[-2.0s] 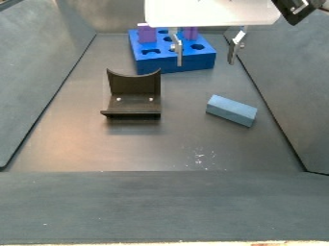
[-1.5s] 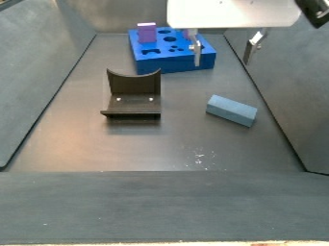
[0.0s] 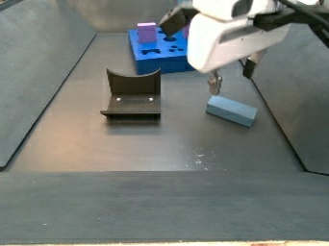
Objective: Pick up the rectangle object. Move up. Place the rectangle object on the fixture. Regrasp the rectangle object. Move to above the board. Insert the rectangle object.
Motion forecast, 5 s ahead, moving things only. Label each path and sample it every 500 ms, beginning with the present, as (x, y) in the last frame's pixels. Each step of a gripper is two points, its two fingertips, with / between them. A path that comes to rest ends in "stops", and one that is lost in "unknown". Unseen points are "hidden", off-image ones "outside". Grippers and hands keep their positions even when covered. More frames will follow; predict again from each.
light blue rectangular block: (231, 110) (231, 110) (231, 110) (232, 110) (232, 110) (232, 109) (232, 105) (234, 98) (235, 90) (237, 81) (239, 71)
gripper: (216, 92)/(244, 78) (219, 107)/(237, 88) (227, 118)/(240, 97) (228, 122)/(241, 102) (232, 118)/(238, 108) (231, 116)/(237, 107) (231, 113)/(237, 104) (231, 108)/(237, 99) (232, 98)/(239, 90) (235, 88)/(242, 79) (238, 79)/(245, 70)

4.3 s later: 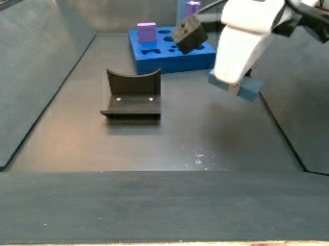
light blue rectangular block: (236, 84) (238, 75) (242, 65) (248, 46) (245, 33) (227, 30) (206, 30) (189, 28) (172, 27) (158, 25) (143, 24)
gripper: (234, 92)/(240, 83) (236, 82)/(243, 74) (240, 71)/(247, 63) (246, 54)/(254, 46) (242, 39)/(252, 32) (217, 37)/(231, 33) (192, 36)/(209, 35) (171, 35)/(190, 35) (158, 33)/(179, 33) (145, 32)/(167, 31) (132, 31)/(154, 30)

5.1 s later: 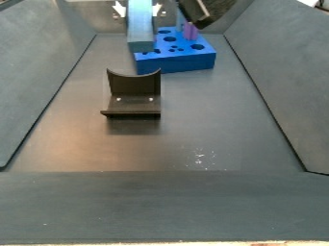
light blue rectangular block: (140, 24) (131, 28) (133, 61) hidden hidden hidden (133, 88) stops
gripper: (130, 31)/(151, 30) (122, 35)/(143, 35) (124, 68)/(143, 67) (124, 91)/(141, 91) (115, 94)/(151, 94) (109, 74)/(149, 74) (105, 50)/(148, 50) (105, 14)/(149, 11) (108, 7)/(150, 3) (108, 9)/(150, 4) (109, 11)/(151, 4)

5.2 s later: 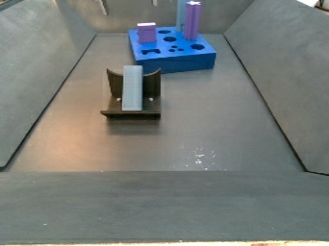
light blue rectangular block: (133, 88) (133, 88) (133, 88) (133, 88) (133, 88) (133, 88) (133, 88) (133, 88) (134, 88) (135, 87) (129, 73)
gripper: (109, 12)/(151, 4) (108, 13)/(151, 5) (108, 12)/(151, 6) (107, 11)/(152, 6) (106, 9)/(152, 5) (106, 6)/(153, 4) (108, 11)/(154, 8) (115, 49)/(156, 44) (117, 73)/(155, 69) (125, 86)/(148, 84) (121, 69)/(138, 68)

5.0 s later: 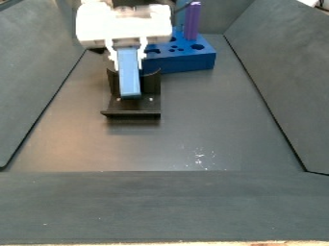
light blue rectangular block: (129, 73) (120, 43) (111, 12) (141, 4) (169, 0) (176, 0) (177, 0) (177, 0) (177, 1) (175, 2) (174, 3)
gripper: (121, 69)/(138, 68) (111, 37)/(130, 37) (103, 4)/(123, 4) outside outside outside outside outside outside outside outside

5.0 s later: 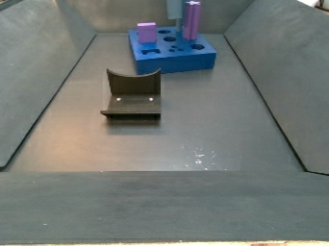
light blue rectangular block: (174, 3) (177, 2) (166, 5) (157, 8) (152, 8) (150, 3) (150, 3) (146, 2) (145, 2) stops
gripper: outside outside (159, 1)/(171, 0) (149, 7)/(160, 6) (144, 3)/(156, 2) outside outside outside outside outside outside

